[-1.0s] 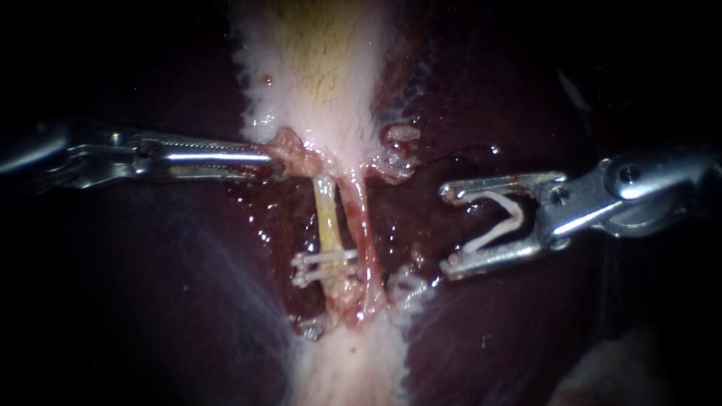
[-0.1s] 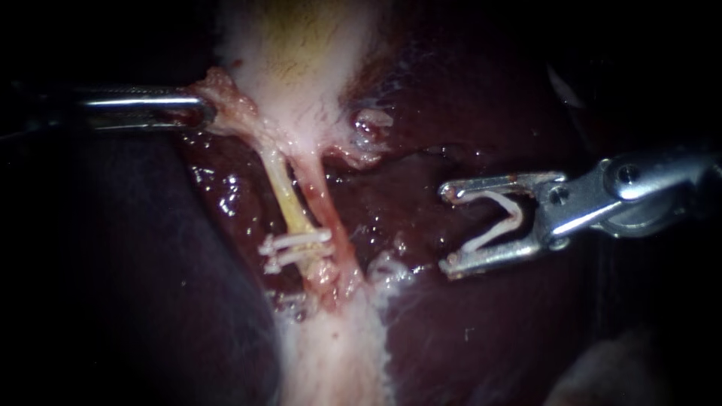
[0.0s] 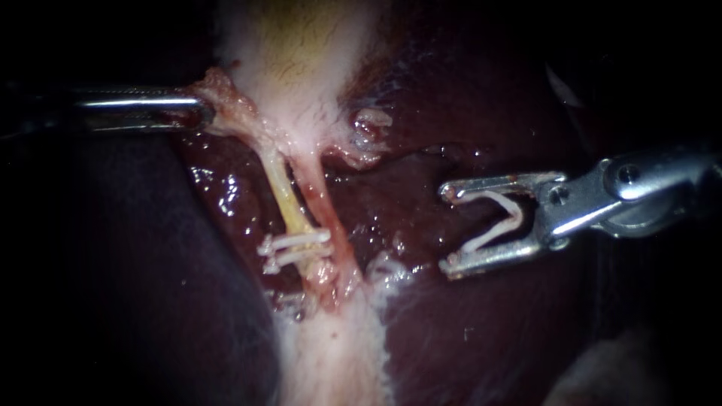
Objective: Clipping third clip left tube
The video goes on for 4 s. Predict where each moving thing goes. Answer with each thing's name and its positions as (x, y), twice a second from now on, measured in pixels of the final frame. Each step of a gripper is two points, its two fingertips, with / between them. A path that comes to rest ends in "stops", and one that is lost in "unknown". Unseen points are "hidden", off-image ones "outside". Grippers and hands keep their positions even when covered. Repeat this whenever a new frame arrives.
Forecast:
white surgical clip: (490, 223) (439, 215) (362, 220) (336, 219) (323, 208) (305, 199) (299, 190) (292, 180) (288, 175)
yellowish tube with attached tissue: (287, 198) (291, 206) (296, 210) (296, 210) (295, 209) (294, 206) (294, 201) (294, 196) (294, 193)
left gripper: (213, 106)/(210, 122) (223, 122)/(219, 136) (229, 126)/(224, 142) stops
right gripper: (440, 193)/(440, 268) (397, 185)/(373, 272) (324, 191)/(297, 264) (303, 192)/(280, 255) (297, 185)/(273, 247) (280, 177)/(264, 231) (265, 171)/(252, 218) (251, 165)/(239, 205) (243, 161)/(231, 197)

